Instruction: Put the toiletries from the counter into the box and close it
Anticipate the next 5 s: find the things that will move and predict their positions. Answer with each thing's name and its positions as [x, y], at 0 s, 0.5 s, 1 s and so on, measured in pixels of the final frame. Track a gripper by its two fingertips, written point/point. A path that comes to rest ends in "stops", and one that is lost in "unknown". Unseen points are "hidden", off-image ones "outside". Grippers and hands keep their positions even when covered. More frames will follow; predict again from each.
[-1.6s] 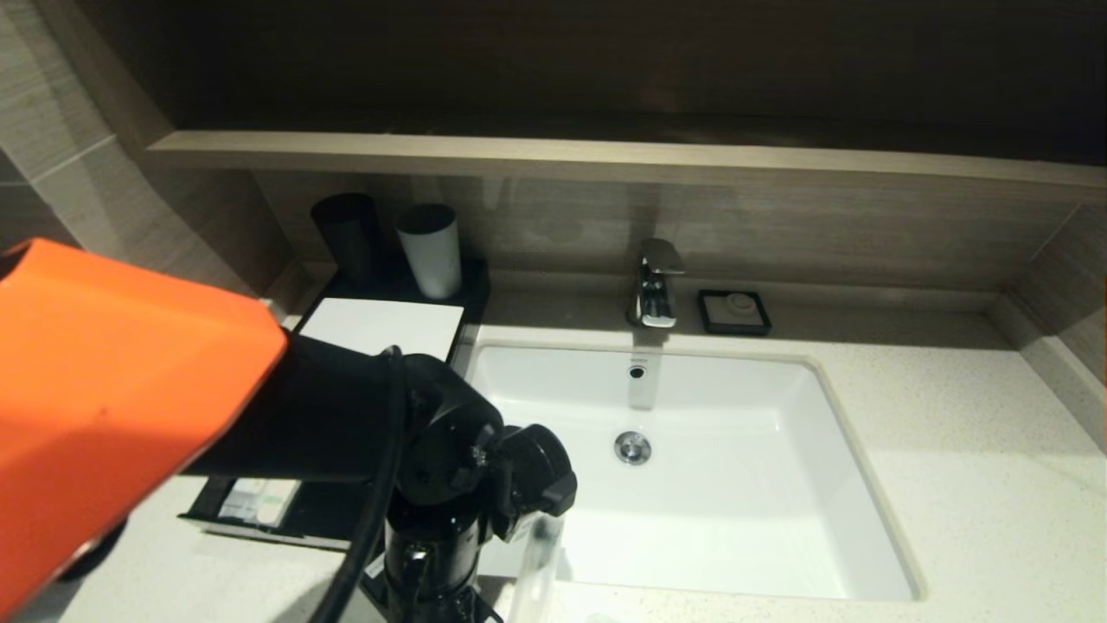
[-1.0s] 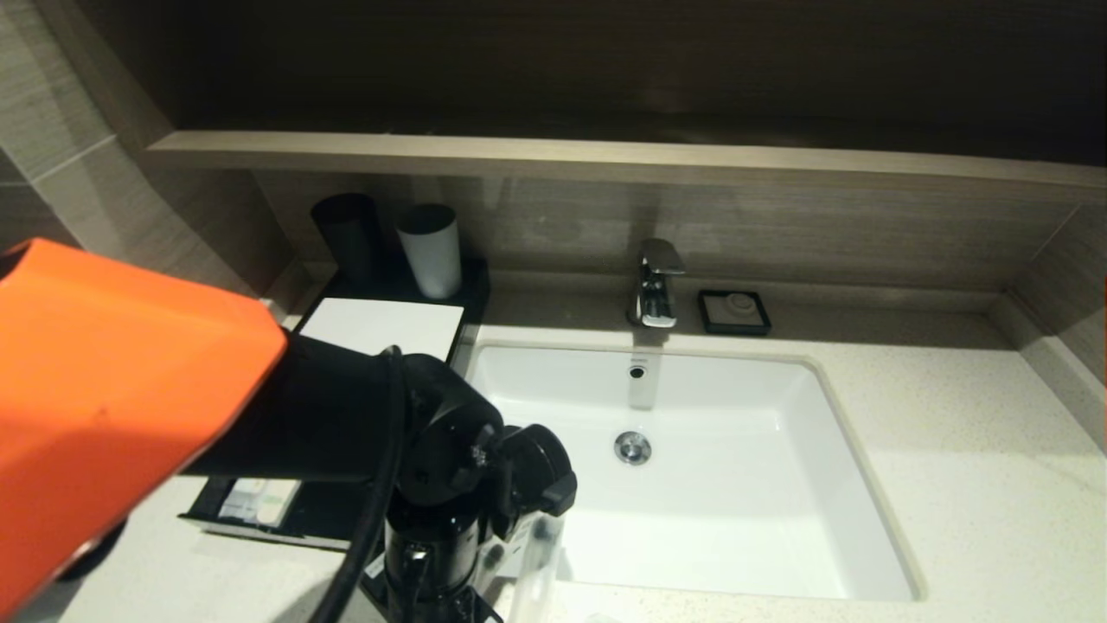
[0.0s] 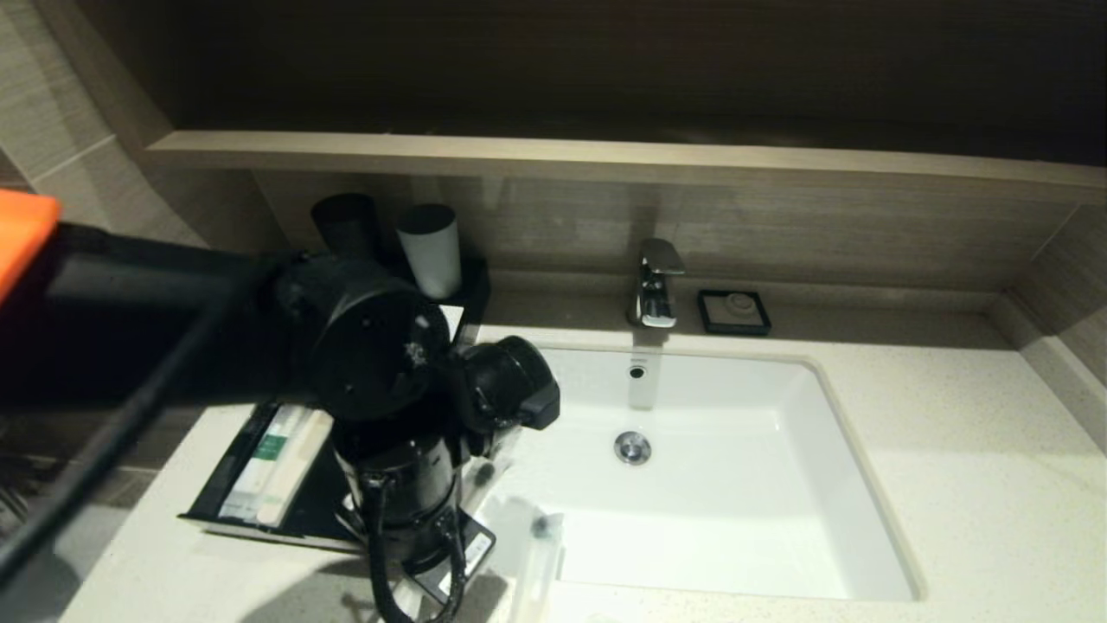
white toiletry packet: hidden hidden hidden [207, 556] [230, 546] [255, 536] [262, 533] [261, 532] [258, 533] [266, 527] [278, 518]
robot's left gripper: [420, 565]/[426, 570] [318, 500]/[324, 503] [222, 503]/[229, 507] [228, 514]/[234, 517] [249, 506]/[256, 509] [279, 486]/[285, 489] [282, 486]/[288, 489] [280, 487]/[286, 490] [278, 488]/[284, 491] [276, 488]/[282, 491] [294, 477]/[301, 479]

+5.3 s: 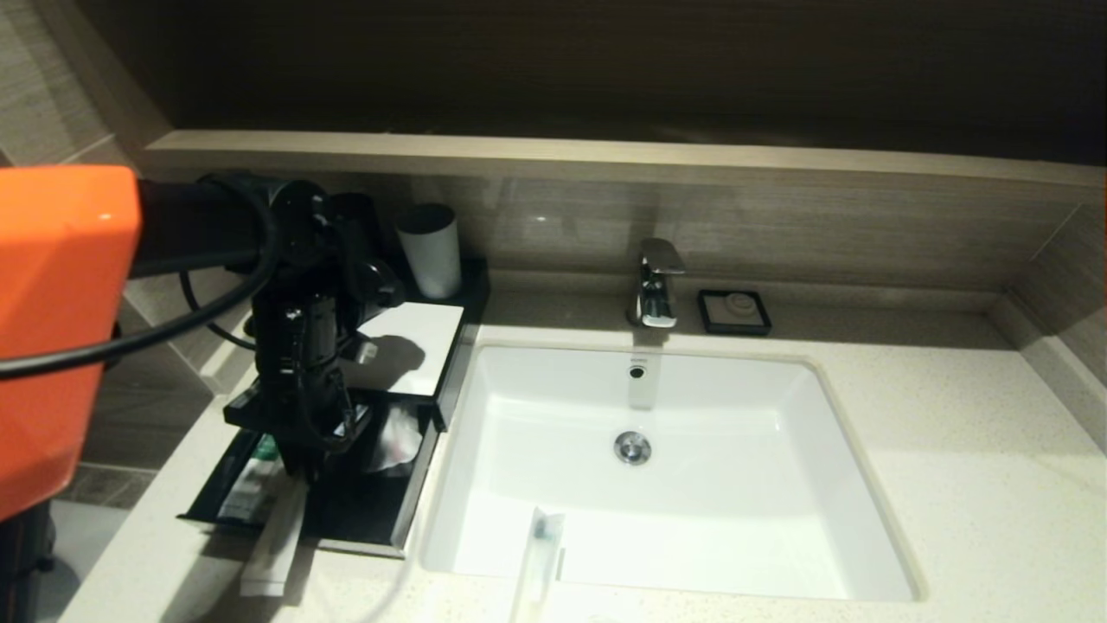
white toiletry packet: [285, 512] [292, 502] [298, 491] [303, 482] [306, 478] stops
robot's left gripper: [299, 474]/[305, 476] [305, 468]/[311, 469] [311, 458]/[317, 460] [314, 448]/[319, 450] [317, 441]/[323, 442] [316, 439]/[322, 440] [300, 435]/[335, 444] [268, 433]/[343, 450] [258, 452]/[347, 472] [251, 435]/[348, 455] [281, 455]/[326, 463]

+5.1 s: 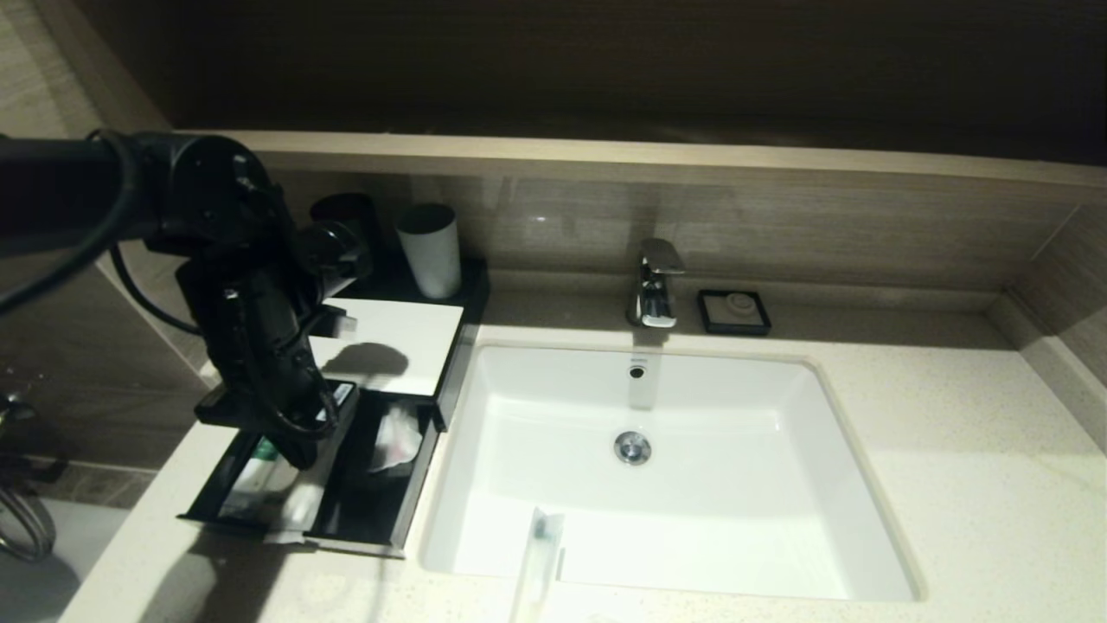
robot's left gripper: [298, 463]/[306, 465] [300, 482]/[302, 482] [296, 495]/[298, 496] [297, 498]/[300, 499] [301, 500]/[303, 500] [310, 490]/[312, 490] [321, 470]/[323, 470] [300, 449]/[303, 450] [346, 453]/[349, 453] [410, 497]/[412, 498] [444, 541]/[447, 542]

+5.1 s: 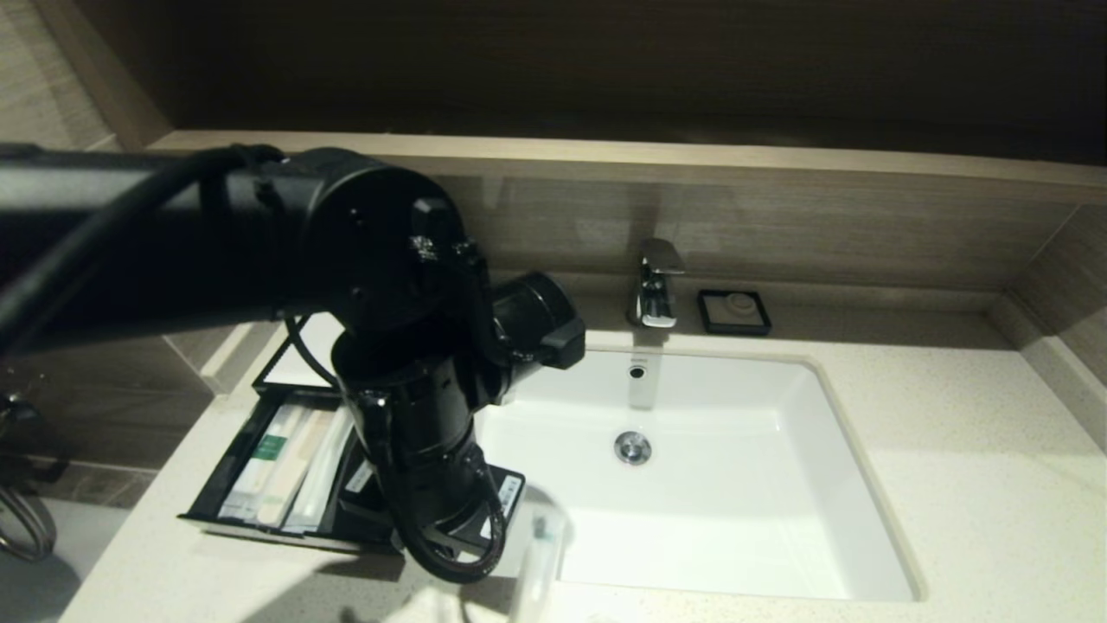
robot's left gripper: [449, 548]/[452, 549] [482, 589]/[484, 591] [499, 590]/[502, 592] [513, 585]/[516, 587] [490, 572]/[541, 596] [470, 561]/[556, 602] [460, 556]/[556, 604] [460, 558]/[559, 610] [464, 556]/[563, 608] stops

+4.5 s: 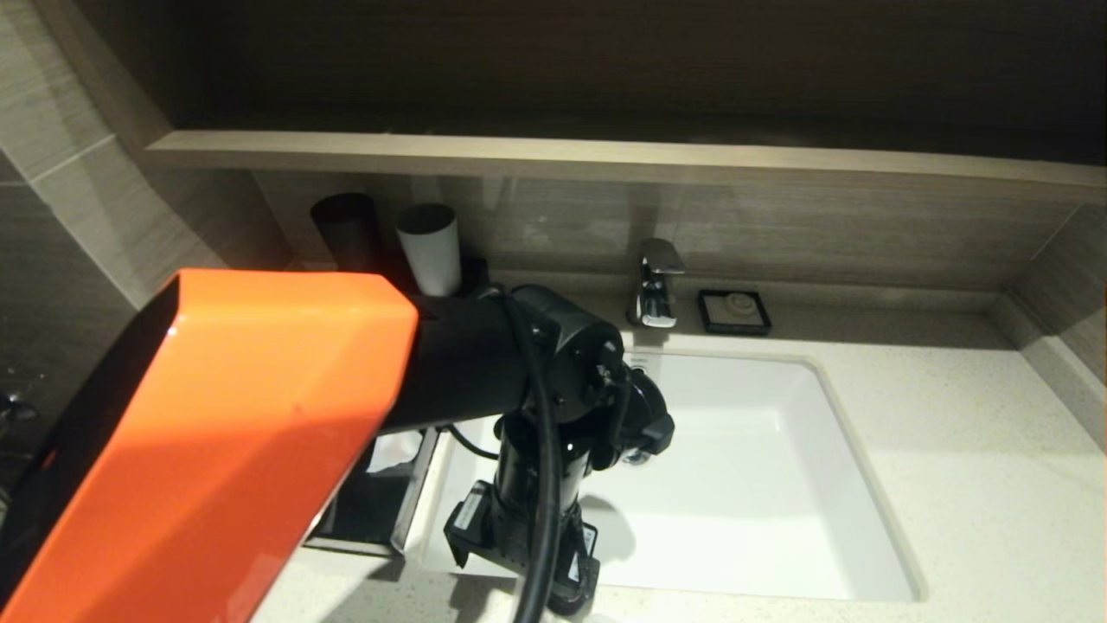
robot's left gripper: [464, 556]/[563, 606] [468, 560]/[569, 607] [464, 560]/[564, 605] [465, 559]/[565, 604] [467, 558]/[567, 602] [469, 560]/[570, 602] [469, 562]/[569, 603] [470, 563]/[570, 604] [473, 567]/[574, 608] [477, 570]/[566, 606] [513, 590]/[524, 594]

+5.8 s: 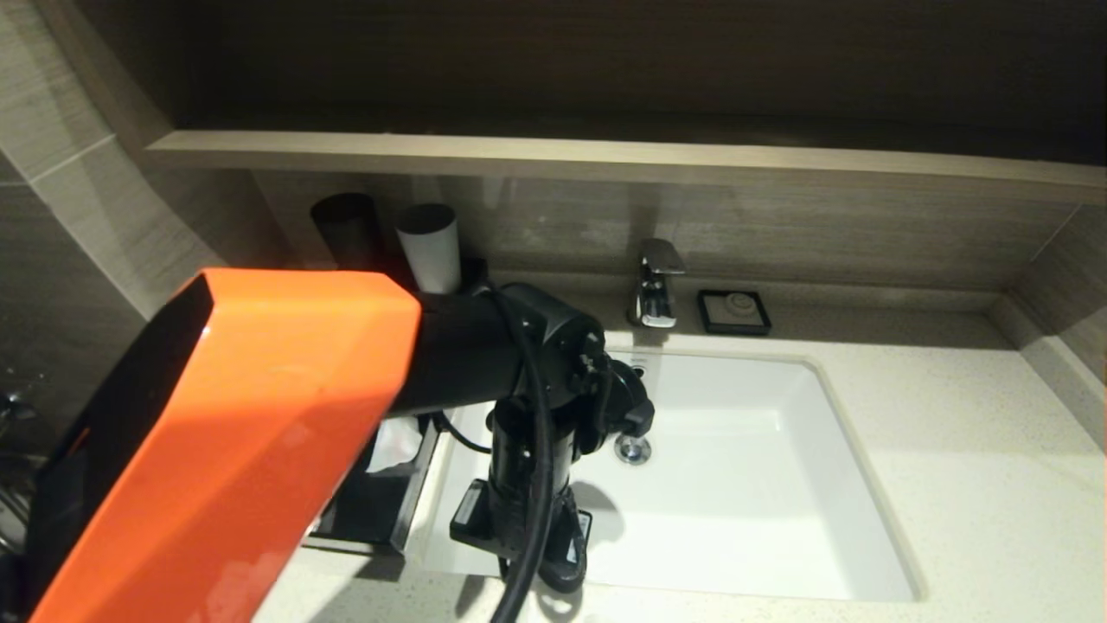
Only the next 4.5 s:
toothbrush packet with green label: [521, 587] [490, 590] [434, 581] [361, 566] [306, 551] [274, 549] [259, 554] [260, 552] [272, 540] [275, 533]
robot's left gripper: [513, 577]/[517, 578] [490, 555]/[494, 556] [437, 524]/[441, 526] [366, 496]/[370, 497] [310, 481]/[313, 482] [287, 478]/[290, 479] [265, 499]/[269, 500] [272, 494]/[276, 494] [285, 485]/[289, 485] [285, 473]/[288, 474]

